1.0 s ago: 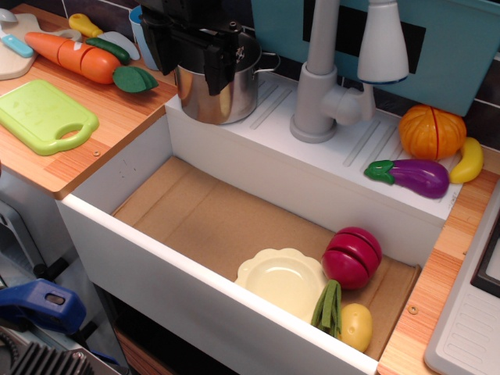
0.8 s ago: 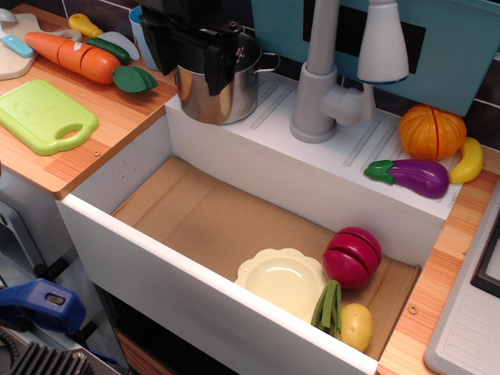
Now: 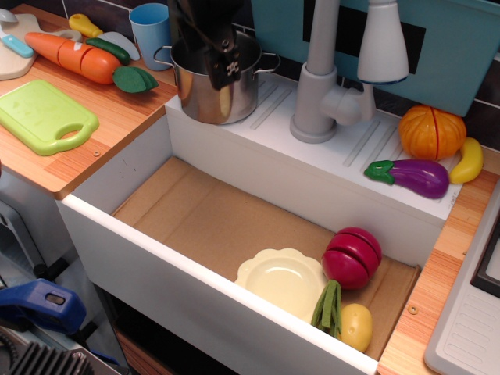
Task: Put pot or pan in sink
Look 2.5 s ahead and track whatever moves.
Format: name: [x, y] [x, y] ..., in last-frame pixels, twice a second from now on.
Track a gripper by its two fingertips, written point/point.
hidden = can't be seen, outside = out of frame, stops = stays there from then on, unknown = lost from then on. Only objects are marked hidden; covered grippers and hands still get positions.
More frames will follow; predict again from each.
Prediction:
steel pot: [216, 76] [216, 76] [215, 74] [195, 85] [169, 109] [161, 144]
black robot gripper: [190, 53]/[216, 89] [208, 67]/[229, 97] [224, 93]/[232, 105] [212, 102]/[219, 114] [193, 127]/[200, 140] [191, 162]/[198, 174]

